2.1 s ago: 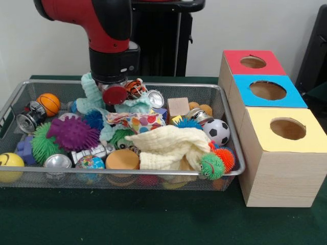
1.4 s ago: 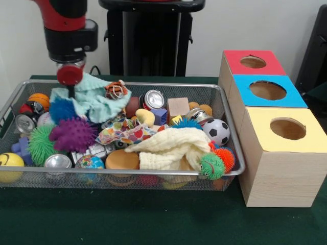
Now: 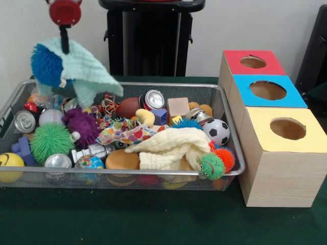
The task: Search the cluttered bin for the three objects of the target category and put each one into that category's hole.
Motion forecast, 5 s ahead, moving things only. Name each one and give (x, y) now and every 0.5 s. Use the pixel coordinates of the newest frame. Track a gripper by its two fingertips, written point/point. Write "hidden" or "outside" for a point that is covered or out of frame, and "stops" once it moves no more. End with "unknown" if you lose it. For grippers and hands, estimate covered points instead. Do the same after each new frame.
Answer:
mint green cloth: (78, 71) (105, 70) (115, 78) (127, 94) (118, 119) (93, 126) stops
blue spiky ball: (50, 65) (69, 56) (84, 64) (100, 86) (98, 133) (88, 140) stops
gripper: (71, 46)/(71, 46) (86, 37)/(86, 37) (104, 48)/(104, 48) (127, 67)/(126, 66) (129, 73)/(125, 65) (80, 77)/(81, 69) (62, 86)/(63, 78) (63, 94)/(63, 85) (45, 95)/(45, 87) stops

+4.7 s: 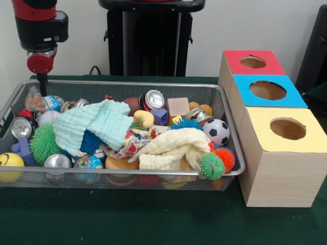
crushed plastic bottle with blue label: (43, 102) (42, 102) (39, 102) (43, 105) (46, 106) (49, 105) (52, 105) (53, 103) (44, 99) (43, 98) (61, 99)
gripper: (44, 95)/(44, 86) (42, 95)/(42, 87) (30, 94)/(31, 86) (35, 100)/(36, 93) (55, 108)/(54, 100) (71, 113)/(68, 104) (71, 112)/(68, 104) (65, 110)/(63, 106) (60, 107)/(60, 107) (35, 91)/(35, 91) (9, 68)/(9, 68)

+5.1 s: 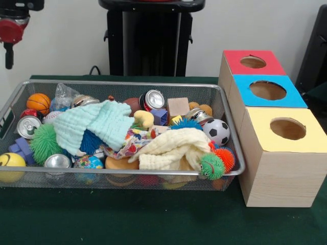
gripper: (8, 66)/(8, 66) (8, 68)/(9, 62) (20, 72)/(20, 64) (30, 83)/(31, 76) (46, 99)/(46, 91) (59, 99)/(57, 91) (51, 98)/(45, 90) (41, 104)/(34, 96) (39, 106)/(33, 99) (41, 109)/(35, 102) (51, 105)/(45, 99)

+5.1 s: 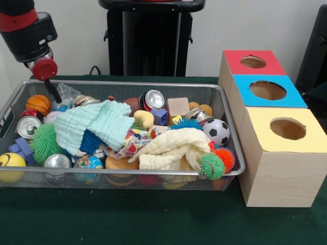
crushed plastic bottle with blue label: (64, 99) (69, 95) (81, 100) (83, 105) (80, 111) (79, 110) (76, 103) (71, 104) stops
gripper: (56, 103)/(50, 97) (70, 92)/(64, 86) (84, 101)/(77, 95) (82, 118)/(74, 113) (82, 128)/(74, 125) (81, 127)/(74, 124) (85, 108)/(85, 108) (74, 79)/(74, 79) (21, 82)/(18, 79) (13, 89)/(8, 83) (48, 94)/(43, 88)

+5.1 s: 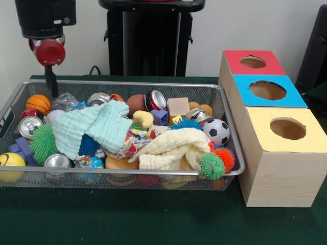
gripper: (53, 96)/(48, 89) (58, 107)/(55, 100) (62, 113)/(60, 105) (73, 101)/(71, 92) (69, 94)/(68, 85) (72, 93)/(70, 84) (81, 91)/(80, 82) (80, 91)/(79, 83) (79, 90)/(78, 82) (68, 83)/(67, 74) (61, 72)/(60, 63)

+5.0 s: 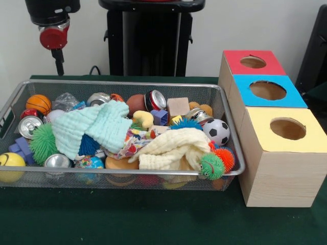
gripper: (59, 72)/(59, 63) (56, 76)/(55, 67) (53, 93)/(53, 85) (60, 104)/(60, 95) (64, 106)/(64, 98) (67, 107)/(67, 99) (74, 103)/(73, 95) (79, 105)/(78, 97) (84, 108)/(83, 99) (79, 114)/(77, 104) (78, 114)/(77, 105)

